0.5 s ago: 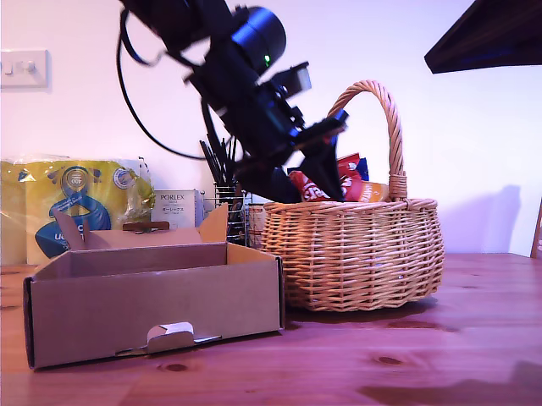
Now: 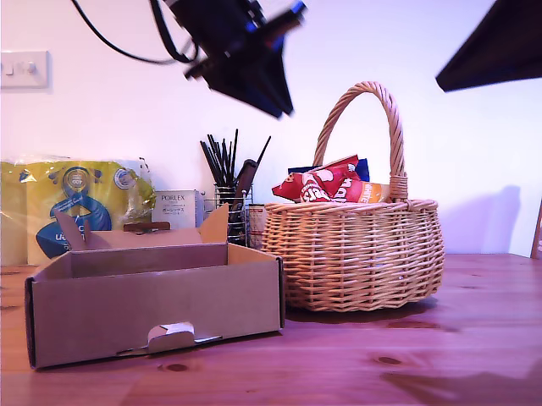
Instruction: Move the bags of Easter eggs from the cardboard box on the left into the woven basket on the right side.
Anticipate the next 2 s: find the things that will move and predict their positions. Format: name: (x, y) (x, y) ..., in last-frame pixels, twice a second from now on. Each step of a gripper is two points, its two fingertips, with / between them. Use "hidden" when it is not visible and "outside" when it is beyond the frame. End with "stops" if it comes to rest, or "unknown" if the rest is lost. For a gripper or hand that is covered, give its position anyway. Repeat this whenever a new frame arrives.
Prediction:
left gripper: (279, 118)/(290, 115) (149, 95)/(162, 92) (72, 81)/(85, 78) outside outside
right gripper: (445, 91)/(436, 79) (483, 49)/(475, 38) (506, 23)/(498, 14) outside outside

